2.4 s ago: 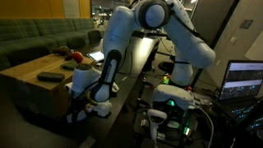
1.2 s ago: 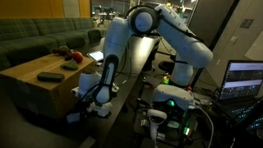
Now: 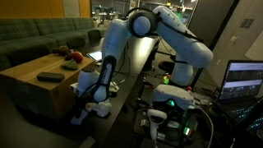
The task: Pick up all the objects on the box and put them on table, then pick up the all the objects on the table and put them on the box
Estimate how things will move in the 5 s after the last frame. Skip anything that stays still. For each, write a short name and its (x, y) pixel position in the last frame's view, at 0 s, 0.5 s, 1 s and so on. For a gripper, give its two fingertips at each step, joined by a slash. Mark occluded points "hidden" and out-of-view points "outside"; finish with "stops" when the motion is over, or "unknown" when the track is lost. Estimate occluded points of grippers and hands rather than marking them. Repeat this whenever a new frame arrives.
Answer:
blue sock: (79, 118) (80, 119) (80, 119) (81, 121) (79, 131) (74, 130) (72, 123) (71, 122) stops
gripper: (79, 108)/(78, 117) (81, 109)/(79, 119) (83, 112)/(82, 122) (83, 113)/(82, 121) (83, 125)/(83, 128) (80, 126)/(79, 127) (79, 115)/(79, 115) (78, 115)/(78, 115) (71, 111)/(70, 111) (71, 115)/(67, 119) (72, 118)/(66, 129)

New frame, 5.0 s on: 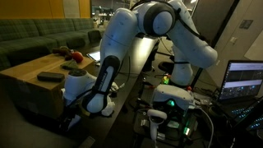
blue sock: (70, 123) (70, 123) (70, 123) (70, 123) (70, 123) (70, 123) (70, 122) (74, 121) (81, 124) (80, 126) (82, 125)
gripper: (72, 118)/(66, 129) (73, 118)/(68, 130) (75, 121)/(72, 132) (75, 120)/(73, 130) (73, 117)/(71, 128) (73, 116)/(70, 127) (73, 115)/(69, 126) (77, 114)/(73, 126) (85, 117)/(79, 130) (85, 122)/(78, 135) (82, 117)/(73, 129)

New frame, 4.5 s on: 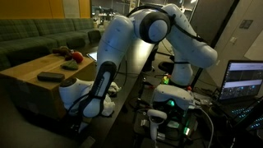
gripper: (85, 121)/(78, 135) (82, 117)/(74, 130) (86, 115)/(75, 126) (84, 116)/(70, 125) (84, 118)/(68, 123) (86, 125)/(70, 126) (89, 129)/(75, 129) (86, 131)/(72, 130) (82, 127)/(68, 125) (84, 123)/(72, 119) (87, 121)/(76, 117)

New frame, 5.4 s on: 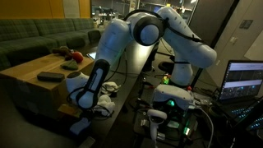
gripper: (89, 120)/(78, 116) (90, 118)/(79, 115) (88, 118)/(77, 115) (87, 121)/(74, 118) (87, 122)/(75, 120) (88, 124)/(76, 122) (90, 124)/(78, 122) (91, 123)/(80, 121) (88, 123)/(80, 121) (86, 121)/(80, 120) (84, 120)/(82, 120)

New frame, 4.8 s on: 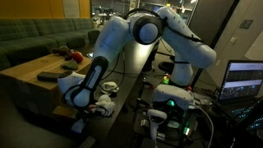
blue sock: (80, 125) (82, 125) (82, 124) (83, 114) (83, 97) (78, 82) (69, 71) (61, 59) (53, 58) (50, 61) (48, 64)
gripper: (85, 121)/(81, 120) (83, 119)/(82, 119) (83, 120)/(82, 120) (83, 111)/(82, 111) (82, 94)/(80, 93) (80, 72)/(79, 72) (72, 55)/(71, 55) (59, 51)/(57, 51) (50, 53)/(48, 53) (48, 57)/(47, 57) (51, 54)/(41, 54)

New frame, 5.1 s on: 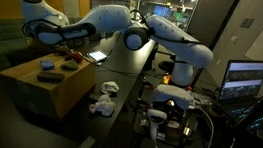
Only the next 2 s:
gripper: (51, 51)/(38, 51) (45, 35)/(27, 35) (52, 26)/(33, 26) (66, 26)/(48, 26) (81, 31)/(67, 33)

